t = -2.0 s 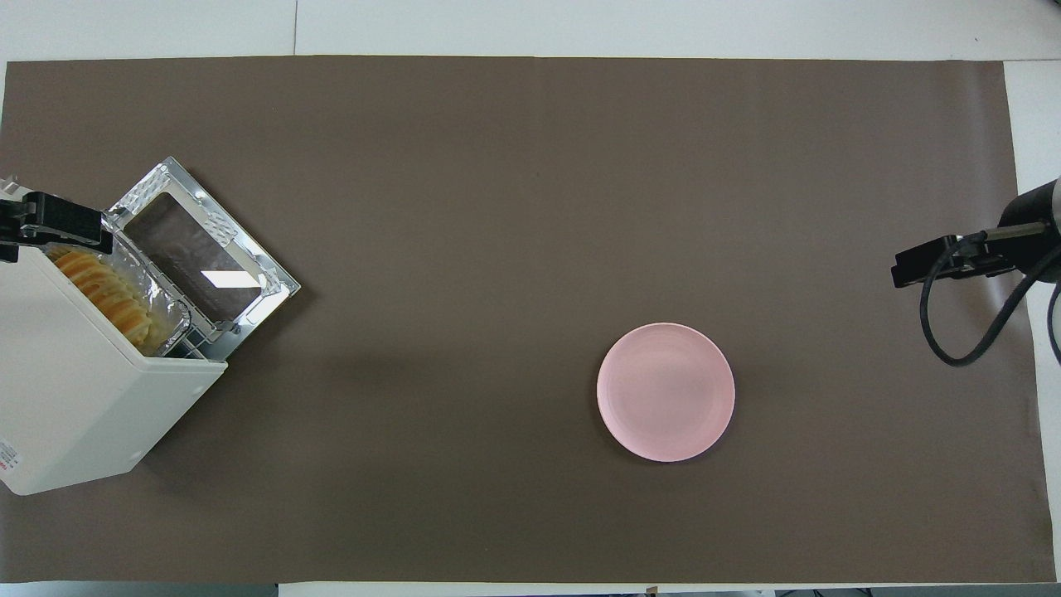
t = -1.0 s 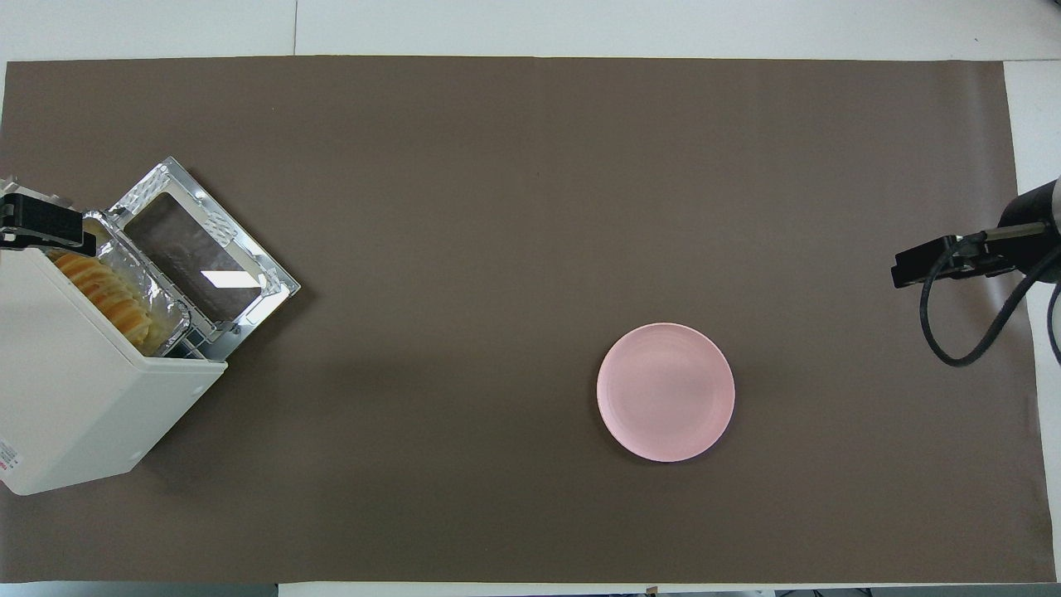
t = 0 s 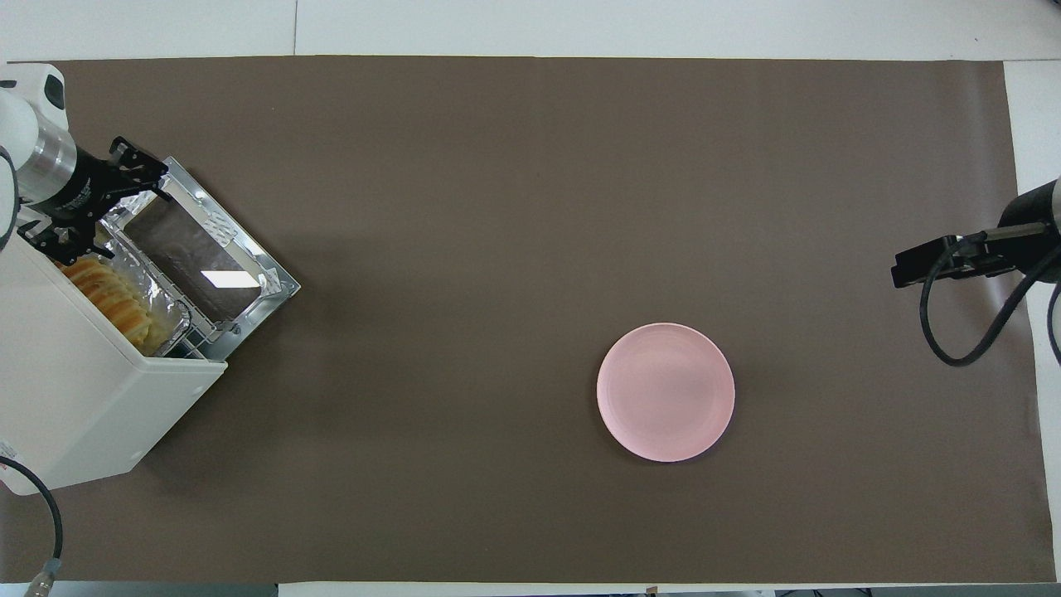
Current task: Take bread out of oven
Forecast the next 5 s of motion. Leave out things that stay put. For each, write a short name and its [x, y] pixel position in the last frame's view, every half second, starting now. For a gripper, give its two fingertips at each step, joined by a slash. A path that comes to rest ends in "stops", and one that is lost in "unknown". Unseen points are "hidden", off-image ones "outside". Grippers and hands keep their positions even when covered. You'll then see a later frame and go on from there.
foil tray: [113, 292] [113, 292] [117, 290] [202, 261] [350, 247] [398, 271] [445, 295] [476, 311] stops
golden ridged bread: [104, 295] [104, 295] [109, 294] [143, 262] hidden hidden hidden [466, 301] stops
robot's left gripper: [158, 198]/[106, 250] [191, 238]/[144, 287] [196, 261]/[171, 287] [245, 229]/[244, 230] [423, 258]/[422, 259] [508, 326]/[507, 326] [521, 317]/[501, 318] [353, 234]/[283, 267] [156, 248]/[78, 284] [147, 292]/[59, 317] [108, 290]/[18, 306]
robot's right gripper: [985, 266]/[899, 276] [985, 266]/[899, 276] [985, 266]/[899, 276] [985, 266]/[899, 276] [985, 267]/[900, 277] [995, 271]/[908, 281] [998, 273]/[911, 282] [964, 275]/[879, 288] [779, 264]/[699, 268] [637, 275]/[568, 273] [561, 267]/[500, 262]

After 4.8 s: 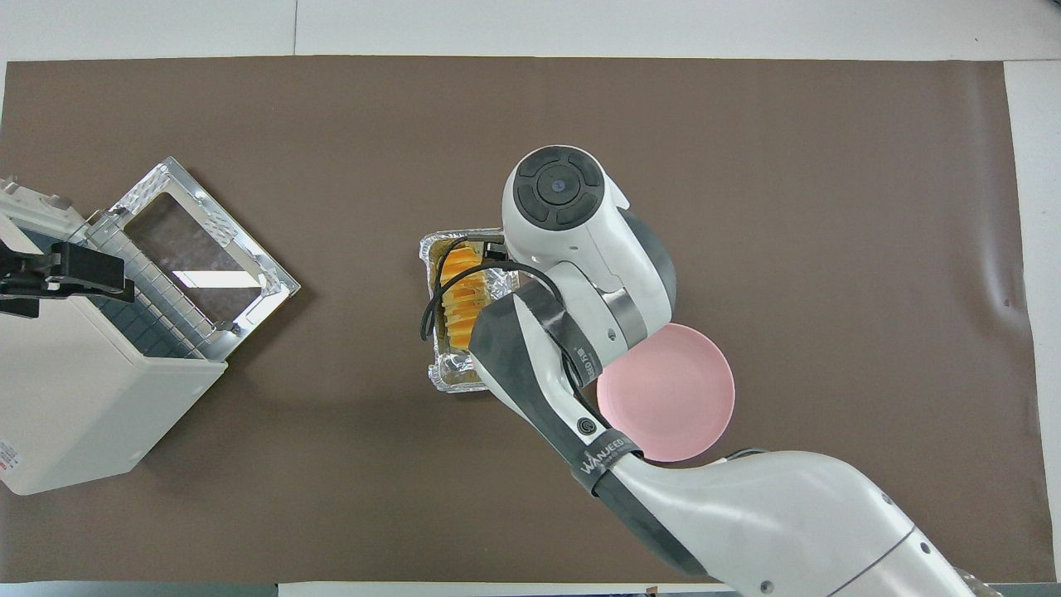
foil tray: [474, 310] [474, 310] [474, 309] [471, 304] [526, 255] [608, 221] [687, 214] [698, 214] stops
golden ridged bread: [464, 300] [464, 300] [464, 299] [466, 294] [518, 244] [594, 212] [669, 206] [680, 206] stops
robot's left gripper: [121, 289]/[32, 305] [107, 293]/[18, 308] [127, 281]/[42, 295] [148, 278]/[64, 288] [133, 263]/[47, 275] stops
robot's right gripper: [572, 268]/[509, 263] [553, 271]/[494, 267] [542, 279]/[509, 277] [521, 276]/[520, 276] [564, 238]/[562, 238] [687, 185]/[686, 184] [731, 188]/[730, 188] [735, 193]/[727, 192] [758, 194]/[706, 194] [733, 204]/[673, 204] [723, 213]/[671, 214]

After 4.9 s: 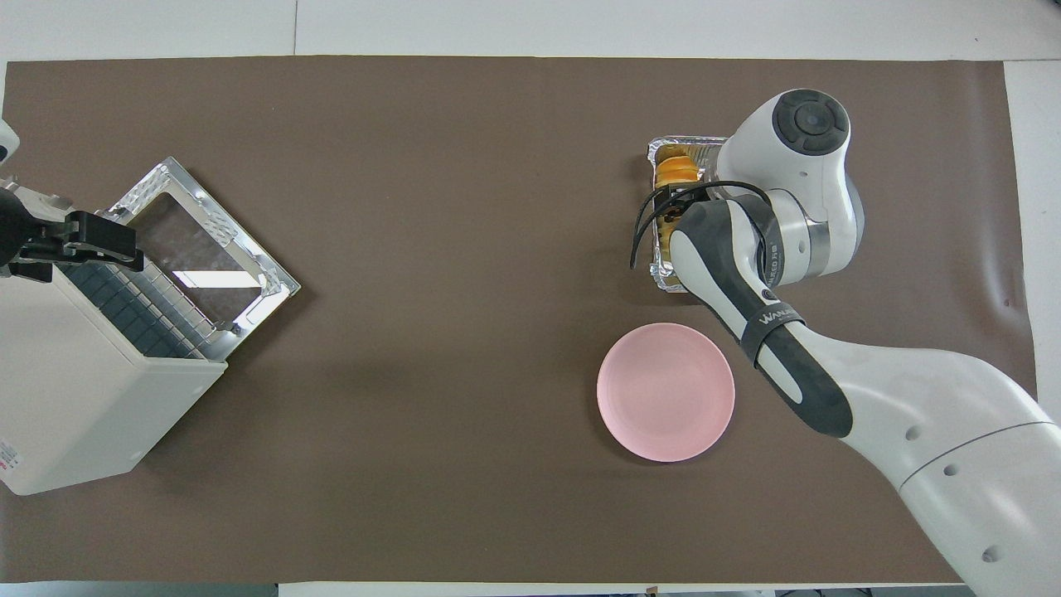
golden ridged bread: [680, 206] [688, 205] [698, 204] [709, 202] [714, 247] [669, 363] [666, 384] stops
robot's right gripper: [726, 213]/[670, 214] [705, 212]/[685, 212] [703, 208]/[698, 208] [719, 211]/[713, 212] [715, 285]/[708, 285] [673, 380]/[667, 380] [673, 395]/[667, 395] [689, 389]/[648, 388] [762, 319]/[692, 321] [925, 289]/[841, 304] [1021, 286]/[932, 303]

